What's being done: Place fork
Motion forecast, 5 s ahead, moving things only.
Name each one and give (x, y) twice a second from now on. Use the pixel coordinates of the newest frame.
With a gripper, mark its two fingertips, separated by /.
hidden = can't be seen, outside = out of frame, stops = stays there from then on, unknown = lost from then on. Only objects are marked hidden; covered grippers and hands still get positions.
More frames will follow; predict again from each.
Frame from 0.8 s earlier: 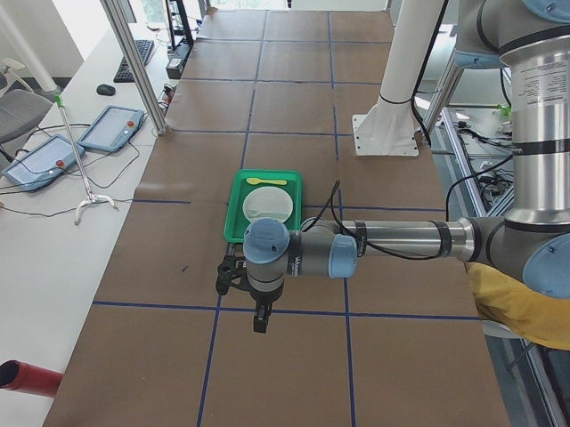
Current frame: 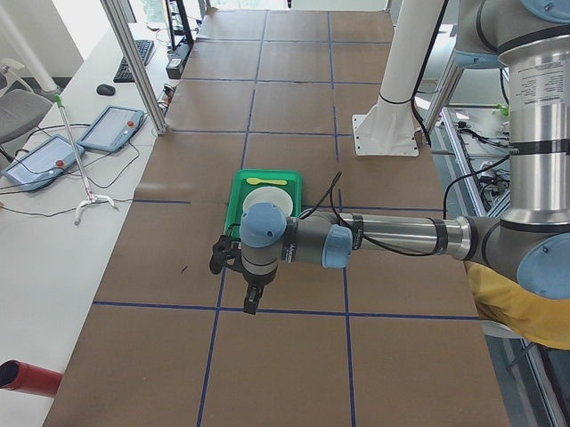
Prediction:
black robot gripper: (249, 313)/(252, 305) (244, 256)/(247, 249) (248, 238)/(250, 231) (254, 225)/(256, 219) (261, 218)/(262, 211) (265, 219)/(266, 212) (266, 220)/(267, 213) (267, 219)/(267, 214) (267, 218)/(268, 214) (268, 217)/(268, 214) (264, 212)/(264, 210)

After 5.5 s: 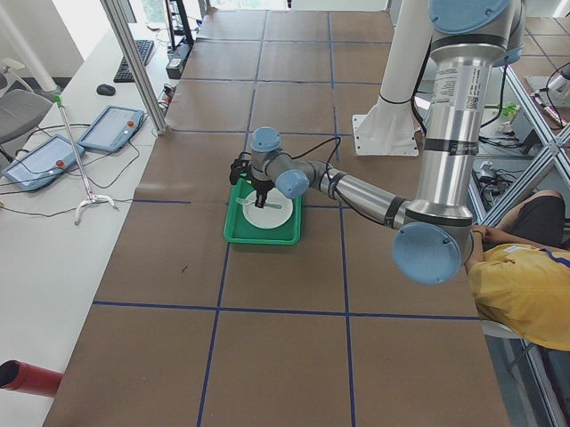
pale plastic fork: (258, 204) (254, 223) (254, 227) (255, 230) (256, 231) (256, 231) (256, 231) (256, 231) hidden hidden hidden
black robot gripper: (259, 207)/(259, 205) (254, 225)/(255, 223) (254, 230)/(255, 227) (255, 232)/(256, 230) (253, 238)/(254, 235) (246, 251)/(248, 246) (240, 263)/(241, 257) (236, 276)/(237, 268) (242, 288)/(244, 280) (248, 300)/(250, 291) (254, 311)/(256, 302)

